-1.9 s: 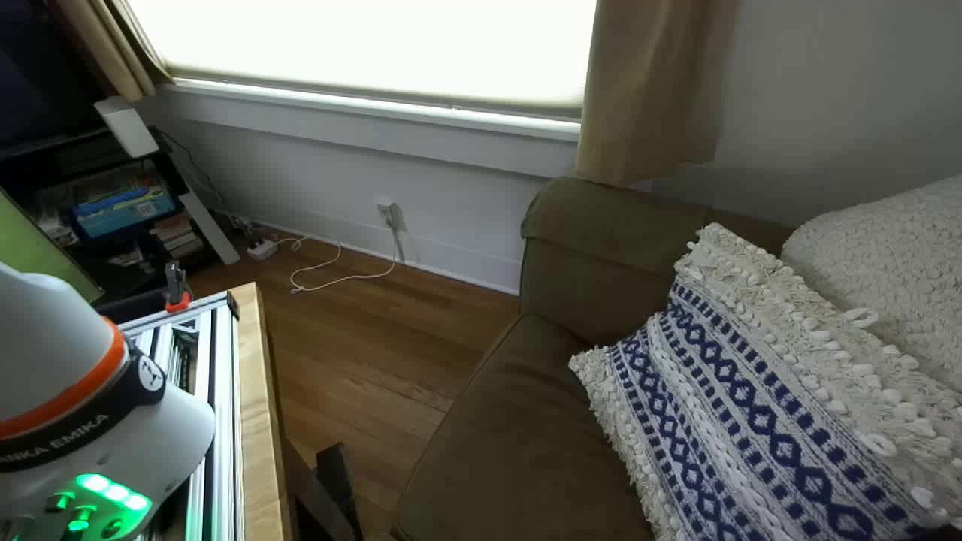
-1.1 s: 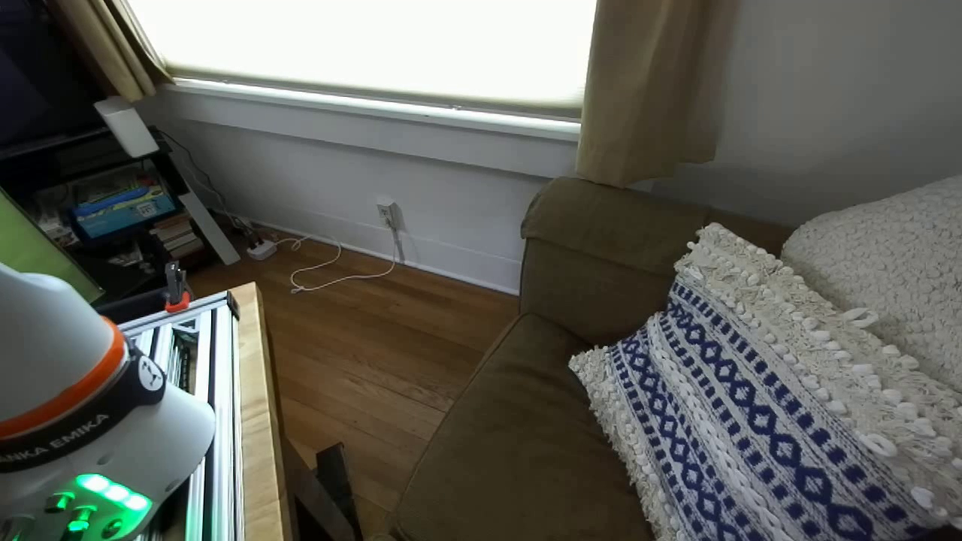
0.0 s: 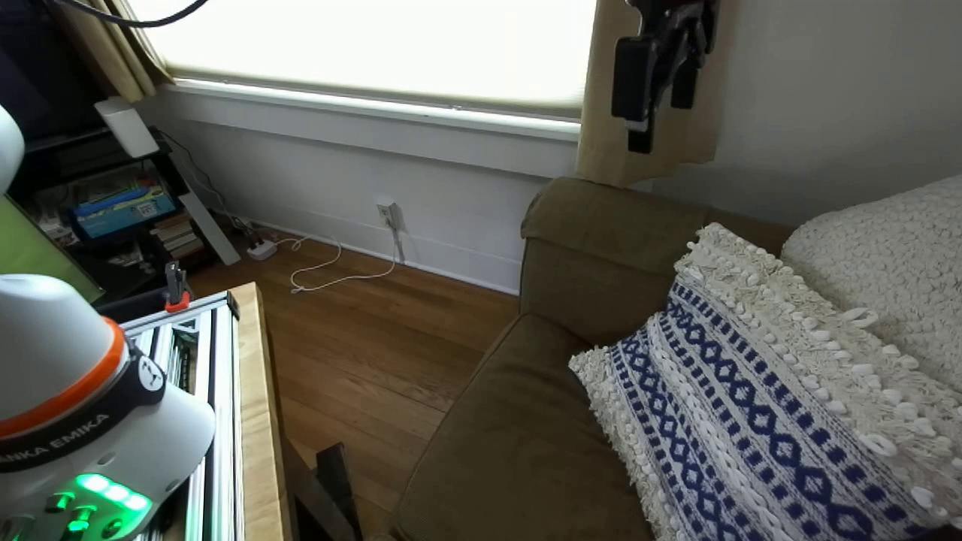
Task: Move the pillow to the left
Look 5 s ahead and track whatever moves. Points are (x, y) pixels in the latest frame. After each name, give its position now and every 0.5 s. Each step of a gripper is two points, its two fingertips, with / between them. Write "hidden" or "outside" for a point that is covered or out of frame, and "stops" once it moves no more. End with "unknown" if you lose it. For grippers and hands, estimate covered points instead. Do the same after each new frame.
gripper: (642, 151)/(679, 110) (646, 152)/(683, 112) (667, 170)/(708, 132) (712, 229)/(748, 195) (739, 254)/(774, 223) (734, 280)/(771, 256) (753, 299)/(794, 274) (763, 302)/(803, 275) (793, 335)/(837, 303) (785, 343)/(816, 329) (775, 326)/(788, 324)

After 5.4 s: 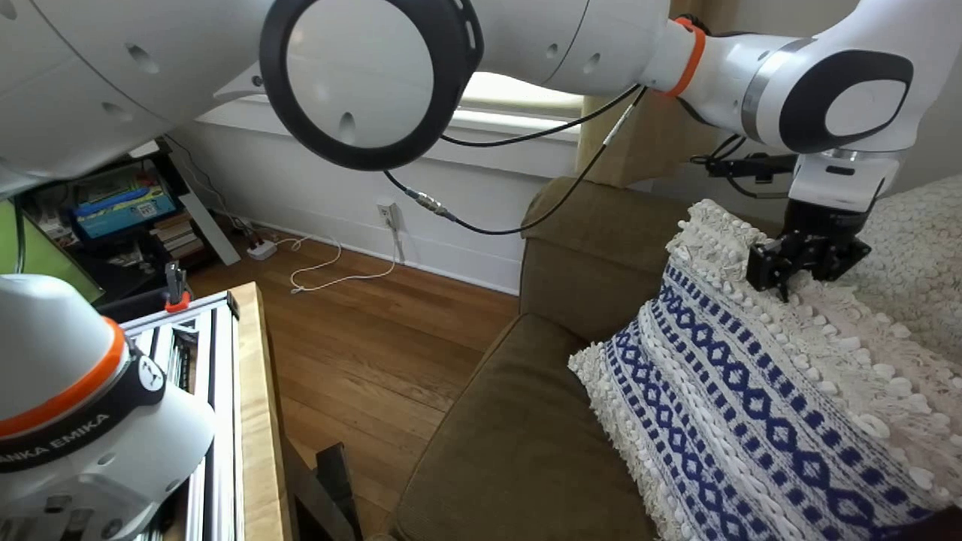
blue and white patterned pillow: (767, 403) (777, 395) (788, 409) (801, 439) (804, 469) (799, 503) (791, 520) (799, 528) (818, 535) stops
gripper: (780, 308)/(792, 307) (791, 291)/(805, 290) (806, 315)/(823, 316) (818, 348)/(841, 350) (824, 390)/(855, 396) outside outside outside outside (872, 481)/outside (799, 355)/(872, 326)

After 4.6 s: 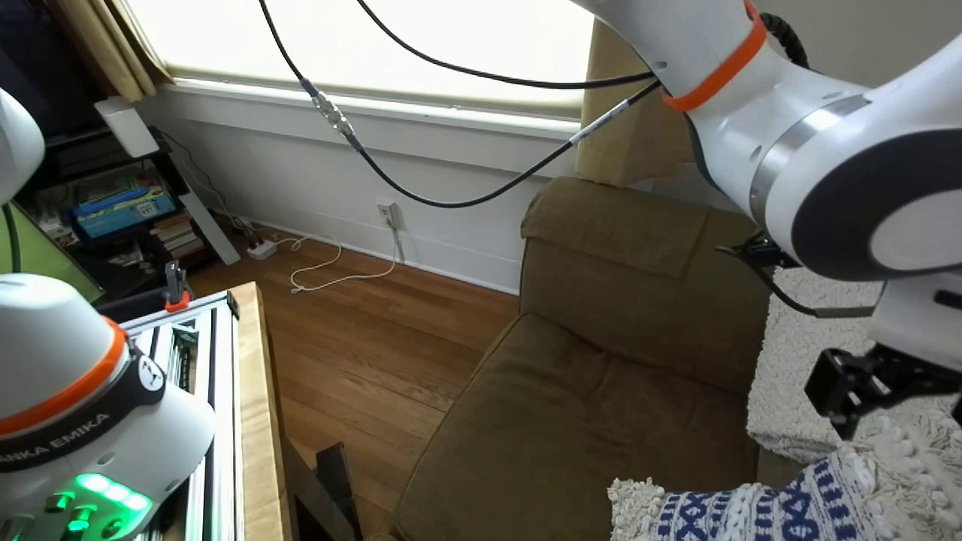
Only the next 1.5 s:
gripper: (846, 437)/(960, 430) (798, 348)/(864, 315) (768, 285)/(801, 242) (826, 259)/(816, 218)

